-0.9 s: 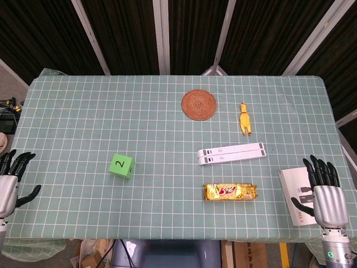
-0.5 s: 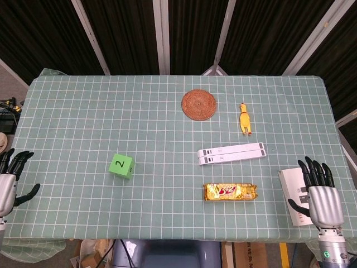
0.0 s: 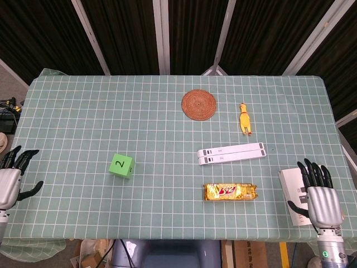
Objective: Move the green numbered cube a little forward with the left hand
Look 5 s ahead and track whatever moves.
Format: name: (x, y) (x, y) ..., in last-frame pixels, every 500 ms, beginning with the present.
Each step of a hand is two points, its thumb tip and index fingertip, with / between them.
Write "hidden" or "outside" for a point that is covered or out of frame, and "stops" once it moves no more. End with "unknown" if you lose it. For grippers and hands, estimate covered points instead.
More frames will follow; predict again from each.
green numbered cube: (122, 166) (122, 166) (122, 166) (122, 166) (125, 168) (129, 170) (135, 170) (139, 168) (141, 163) (141, 160) (141, 156)
left robot hand: (42, 182)/(38, 151) (52, 168)/(57, 143) (75, 176)/(85, 155) (96, 185)/(107, 165) (103, 190)/(113, 169) (110, 195)/(120, 175) (119, 199)/(131, 179) (129, 197)/(142, 178) (138, 190)/(149, 171) (142, 184)/(152, 164) (143, 176)/(152, 156)

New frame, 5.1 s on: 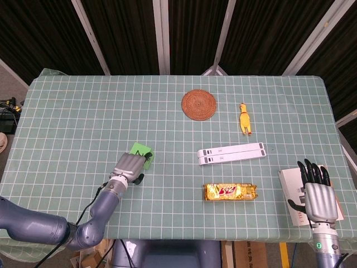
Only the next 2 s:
left robot hand: (143, 175)/(152, 155) (144, 167)/(152, 147) (156, 164)/(167, 140) (67, 165)/(63, 134) (35, 187)/(27, 157)

